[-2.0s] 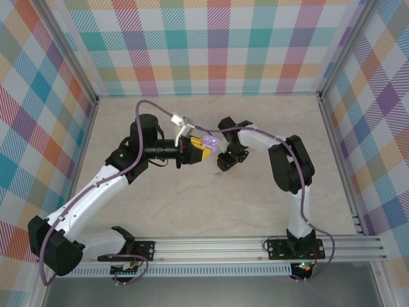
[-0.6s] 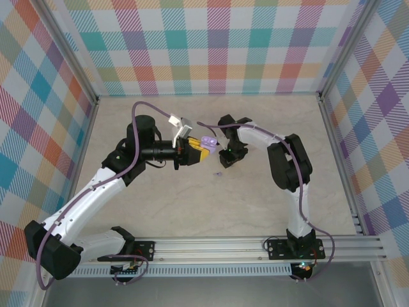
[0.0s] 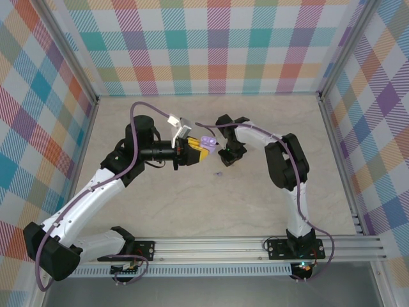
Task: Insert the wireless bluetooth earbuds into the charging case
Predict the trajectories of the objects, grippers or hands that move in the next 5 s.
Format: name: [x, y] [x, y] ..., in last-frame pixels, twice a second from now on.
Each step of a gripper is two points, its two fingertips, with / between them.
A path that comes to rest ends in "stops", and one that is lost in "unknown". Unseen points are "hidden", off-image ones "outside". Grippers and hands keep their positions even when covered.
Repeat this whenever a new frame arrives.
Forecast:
purple charging case: [208, 144] [208, 143] [205, 142] [206, 147] [213, 143] [218, 140] [221, 138] [220, 136] [219, 134] stops
purple earbud: [229, 164] [236, 161] [242, 158] [242, 145] [243, 134] [238, 132] [230, 133] [228, 132] [226, 130] [222, 130] [222, 130]
robot's left gripper: [206, 148]/[207, 152] [205, 148]/[207, 151] [203, 144]/[206, 146] [204, 151]/[207, 152] [213, 147]/[215, 148] [218, 145]/[219, 147] [220, 142]/[221, 145] [220, 140]/[222, 143] stops
robot's right gripper: [228, 165]/[231, 163] [234, 160]/[236, 159] [239, 155]/[242, 156] [241, 142]/[243, 143] [242, 129]/[244, 129] [237, 127]/[238, 126] [230, 129]/[231, 128] [227, 128]/[229, 127] [226, 127]/[227, 126] [223, 127]/[225, 125] [222, 127]/[224, 126]

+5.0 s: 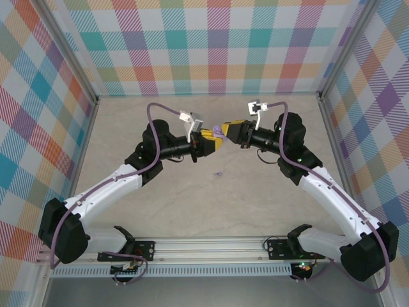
purple charging case: [219, 133] [218, 132] [218, 131] [216, 130] [215, 129] [214, 127] stops
purple earbud: [222, 130] [221, 129] [221, 128] [219, 127] [218, 126] [217, 124] [218, 122] stops
robot's left gripper: [220, 138]/[221, 141] [219, 136]/[221, 139] [218, 134]/[220, 137] [218, 134]/[220, 137] [215, 133]/[217, 136] [215, 131]/[217, 134] [216, 128]/[219, 132] [219, 130]/[221, 134] [218, 129]/[220, 133] stops
robot's right gripper: [222, 127]/[224, 126] [221, 127]/[223, 125] [222, 123]/[223, 122] [219, 124]/[221, 123] [219, 123]/[221, 122] [219, 121]/[220, 120] stops

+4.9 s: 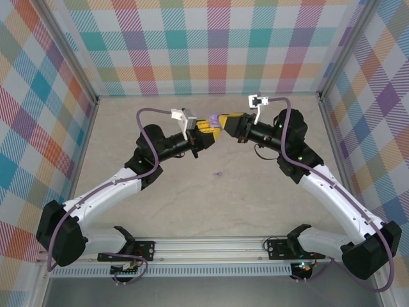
purple charging case: [215, 123] [216, 126] [216, 128] [214, 130] [205, 129] [198, 128] [198, 128] [198, 128] [197, 129] stops
purple earbud: [218, 120] [218, 123] [219, 126] [217, 128] [208, 127] [201, 125] [202, 125] [202, 126] [200, 127] stops
robot's left gripper: [217, 126]/[219, 130] [218, 129]/[220, 132] [218, 132]/[220, 135] [214, 135]/[217, 138] [203, 134]/[206, 137] [197, 132]/[199, 134] stops
robot's right gripper: [220, 118]/[222, 117] [220, 122]/[224, 120] [225, 123]/[233, 120] [249, 126]/[262, 126] [234, 148]/[245, 147] [215, 172]/[224, 171] [213, 181]/[221, 181] [211, 173]/[219, 173] [211, 171]/[219, 170] stops

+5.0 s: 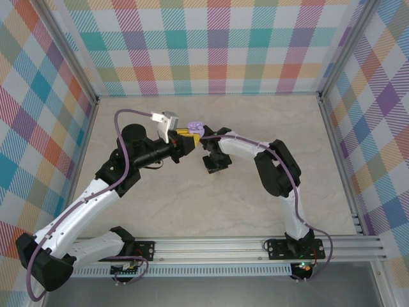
purple charging case: [196, 130] [195, 130] [192, 128] [193, 135] [203, 144] [213, 146] [213, 144] [213, 142] [213, 140] stops
purple earbud: [199, 127] [198, 127] [195, 126] [196, 135] [207, 143] [216, 146] [216, 143] hidden hidden hidden hidden
purple earbud: [219, 174] [218, 173] [224, 171] [231, 154] [224, 136] [212, 133] stops
robot's left gripper: [195, 134]/[198, 136] [194, 133]/[197, 136] [191, 133]/[194, 134] [192, 141]/[195, 141] [203, 146]/[205, 148] [212, 152]/[214, 154] [212, 148]/[214, 151] [211, 144]/[214, 146] stops
robot's right gripper: [213, 172]/[219, 170] [214, 171]/[218, 170] [223, 168]/[226, 168] [229, 149]/[232, 150] [224, 131]/[227, 132] [210, 129]/[213, 129] [209, 131]/[213, 130] stops

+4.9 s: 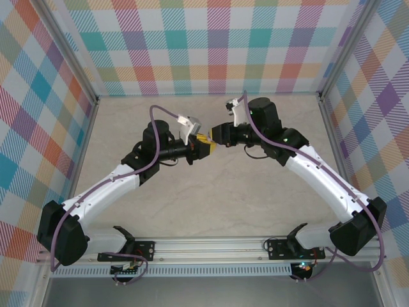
purple charging case: [212, 138] [212, 138] [210, 137] [207, 136] [213, 141] [215, 140] [216, 140] [216, 140] [217, 150] [218, 156] hidden
robot's left gripper: [213, 142]/[215, 145] [213, 142]/[215, 144] [213, 141]/[215, 144] [206, 140]/[207, 143] [211, 145]/[213, 148] [215, 143]/[216, 146] [215, 143]/[217, 145] [214, 141]/[217, 142] [215, 152]/[218, 152] [216, 158]/[219, 157] [215, 160]/[220, 160]
robot's right gripper: [210, 133]/[213, 132] [209, 133]/[214, 132] [215, 129]/[225, 126] [234, 131]/[245, 131] [223, 133]/[226, 132] [218, 131]/[221, 131] [220, 129]/[223, 128] [237, 131]/[244, 131] [244, 139]/[252, 139] stops

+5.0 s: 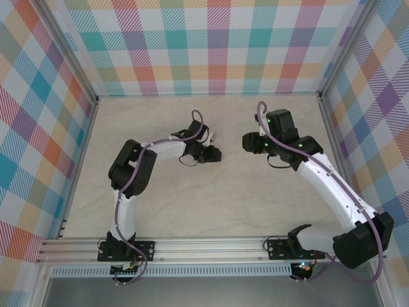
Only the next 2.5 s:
robot's left gripper: [215, 160]/[220, 160] [202, 155]/[215, 156] [174, 137]/[190, 140] [146, 144]/[167, 148] [135, 146]/[158, 148] [132, 154]/[153, 154]
robot's right gripper: [244, 141]/[252, 140] [250, 143]/[261, 143] [268, 147]/[280, 146] [281, 150]/[295, 152] [276, 147]/[292, 148] [274, 145]/[290, 146]

